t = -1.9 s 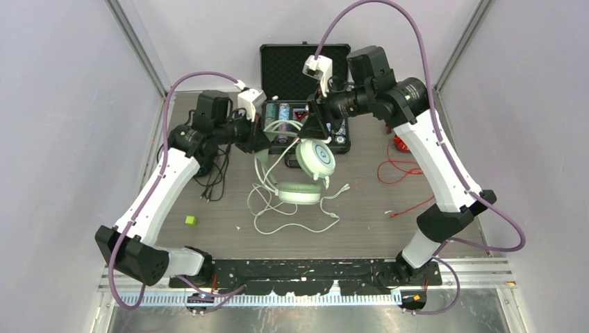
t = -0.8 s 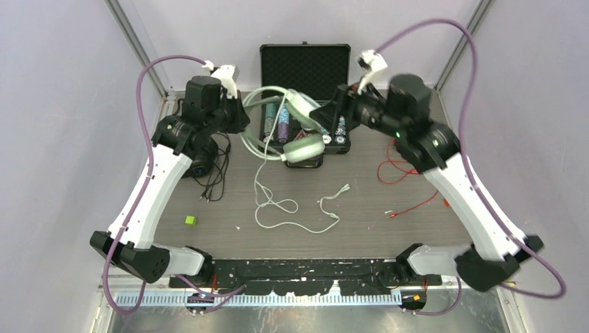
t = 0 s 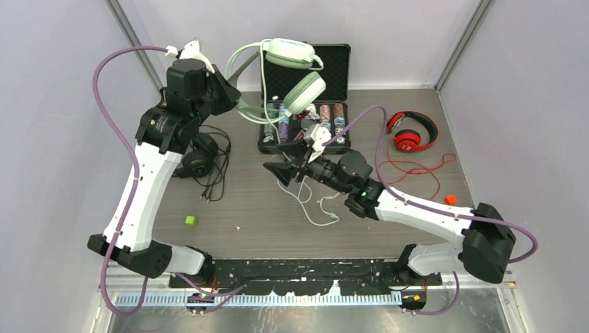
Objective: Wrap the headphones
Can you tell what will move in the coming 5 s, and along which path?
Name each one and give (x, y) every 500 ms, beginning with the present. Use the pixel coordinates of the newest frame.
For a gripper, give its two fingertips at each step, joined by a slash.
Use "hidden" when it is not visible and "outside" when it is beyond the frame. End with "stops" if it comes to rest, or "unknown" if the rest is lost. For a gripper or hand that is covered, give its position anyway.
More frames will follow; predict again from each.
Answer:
mint green wired headphones: (279, 81) (279, 80) (278, 79) (278, 80) (275, 78) (269, 75) (275, 89) (286, 125) (296, 122) (294, 155) (287, 180)
robot's left gripper: (236, 93)/(238, 92) (238, 93)/(239, 92) (236, 92)/(238, 92) (237, 92)/(238, 92) (240, 93)/(241, 93) (225, 86)/(227, 85) (232, 93)/(233, 93) (250, 124)/(251, 124) (265, 121)/(266, 121) (262, 130)/(263, 131) (267, 142)/(267, 143)
robot's right gripper: (264, 163)/(276, 146) (262, 158)/(275, 141) (273, 159)/(285, 141) (275, 166)/(288, 146) (270, 154)/(276, 145) (288, 152)/(289, 151) (300, 146)/(300, 146) (315, 133)/(318, 130) (313, 134)/(314, 133) (321, 125)/(321, 124) (323, 153)/(323, 153)

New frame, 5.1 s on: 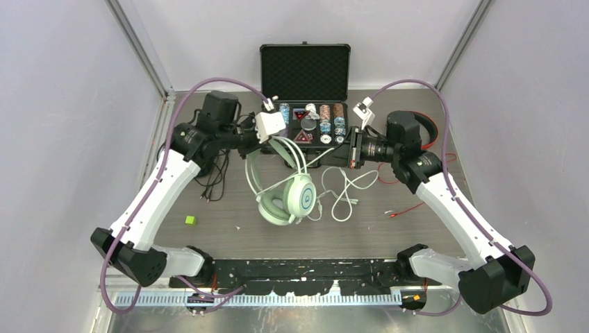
mint green wired headphones: (283, 184) (283, 177) (273, 185) (267, 190) (267, 191) (264, 184) (266, 173) (269, 157) (271, 144) (268, 133) (259, 123)
robot's left gripper: (266, 142)/(267, 144) (262, 133)/(262, 134) (257, 142)/(257, 143) (253, 149)/(253, 151) (251, 150)/(252, 152) (241, 147)/(242, 148) (232, 141)/(233, 142) (232, 136)/(233, 136) (228, 130)/(230, 131) (220, 127)/(222, 127) (213, 126)/(215, 126)
robot's right gripper: (322, 160)/(322, 160) (319, 163)/(319, 163) (309, 169)/(310, 169) (299, 179)/(299, 179) (297, 181)/(297, 181) (287, 172)/(288, 172) (281, 167)/(282, 167) (276, 164)/(280, 166) (281, 165)/(281, 165) (270, 156)/(271, 156) (250, 175)/(251, 175)

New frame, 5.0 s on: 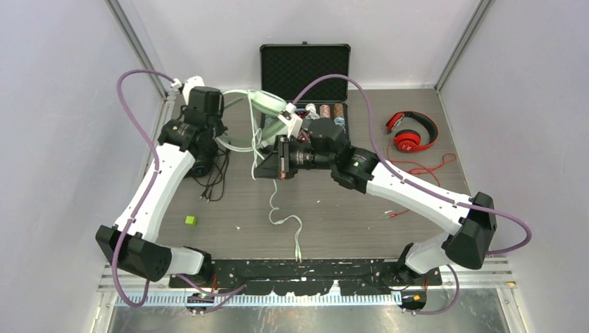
mint green wired headphones: (258, 122) (246, 102) (235, 81) (230, 71) (259, 112) (291, 180) (283, 198) (272, 197) (270, 183) (268, 178) (268, 175)
robot's left gripper: (212, 126)/(213, 125) (201, 108)/(202, 107) (193, 97)/(194, 96) (199, 93)/(200, 92) (232, 113)/(233, 112) (265, 154)/(266, 155) (261, 166)/(261, 168) (252, 166)/(253, 167) (242, 154)/(243, 155) (234, 149)/(236, 150) (233, 151)/(234, 152)
robot's right gripper: (252, 176)/(252, 176) (280, 210)/(280, 210) (324, 200)/(324, 200) (353, 177)/(353, 177) (363, 151)/(364, 151) (368, 126)/(368, 126) (358, 128)/(359, 128) (343, 124)/(343, 125) (326, 138)/(327, 138) (335, 129)/(335, 129) (331, 129)/(331, 129)

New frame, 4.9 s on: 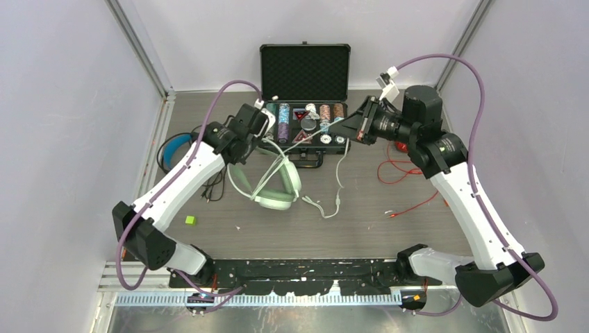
mint green wired headphones: (268, 178) (269, 157) (269, 141) (270, 125) (270, 109) (264, 93) (259, 81) (259, 81) (259, 80) (258, 80) (252, 79)
robot's left gripper: (233, 151)/(234, 152) (230, 147)/(232, 147) (227, 138)/(229, 137) (232, 130)/(234, 129) (238, 126)/(239, 125) (237, 116)/(238, 115) (232, 107)/(233, 106) (229, 105)/(230, 104) (229, 105)/(230, 104) (228, 105)/(229, 104) (216, 99)/(217, 98)
robot's right gripper: (330, 129)/(330, 129) (290, 149)/(290, 150) (263, 182)/(263, 182) (275, 180)/(276, 180) (274, 169)/(274, 169) (275, 190)/(277, 188) (262, 208)/(271, 198) (255, 196)/(266, 184) (260, 186)/(270, 172) (249, 189)/(255, 177) (262, 193)/(262, 192)

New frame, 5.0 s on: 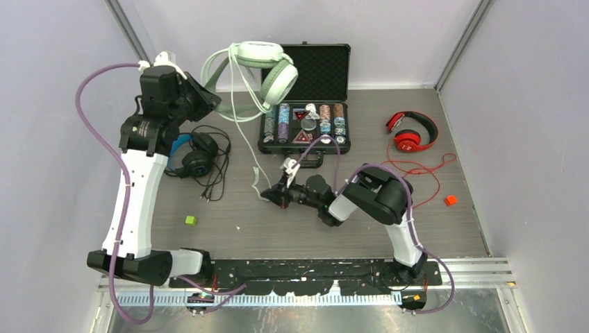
mint green wired headphones: (252, 79) (243, 70) (231, 69) (252, 108) (279, 152) (282, 177) (275, 179) (273, 179) (277, 173) (284, 156) (285, 143)
robot's left gripper: (216, 99)/(218, 98) (201, 86)/(202, 85) (186, 85)/(188, 84) (208, 104)/(210, 104) (238, 133)/(239, 134) (257, 146)/(258, 148) (250, 143)/(251, 145) (247, 143)/(248, 144) (246, 143)/(247, 144) (245, 138)/(246, 138) (247, 137)/(249, 137)
robot's right gripper: (261, 192)/(261, 192) (277, 189)/(277, 189) (281, 186)/(281, 186) (302, 160)/(302, 160) (316, 134)/(316, 134) (320, 136)/(320, 136) (320, 148)/(320, 148) (305, 157)/(305, 157) (284, 160)/(284, 160) (274, 163)/(275, 163) (278, 165)/(279, 165)

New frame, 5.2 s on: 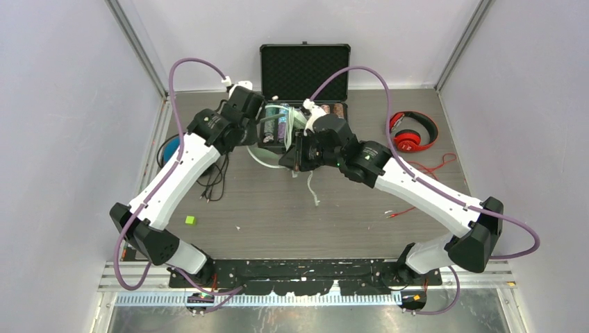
mint green wired headphones: (285, 138) (288, 127) (291, 125) (292, 123) (293, 122) (293, 121) (294, 121) (295, 118) (296, 113) (297, 109) (298, 105)
robot's left gripper: (246, 136)/(248, 136) (247, 131)/(249, 130) (251, 131)/(253, 131) (252, 132)/(254, 131) (253, 131)/(254, 130) (252, 131)/(254, 130) (254, 131)/(256, 130) (254, 128)/(256, 128) (254, 120)/(256, 120) (254, 117)/(256, 117) (255, 114)/(257, 114)
robot's right gripper: (280, 164)/(282, 163) (285, 167)/(286, 166) (291, 160)/(292, 160) (288, 157)/(294, 155) (292, 156)/(298, 154) (294, 158)/(299, 157) (292, 162)/(301, 159) (295, 168)/(306, 163) (301, 183)/(314, 173) (288, 176)/(302, 165) (274, 171)/(287, 157)

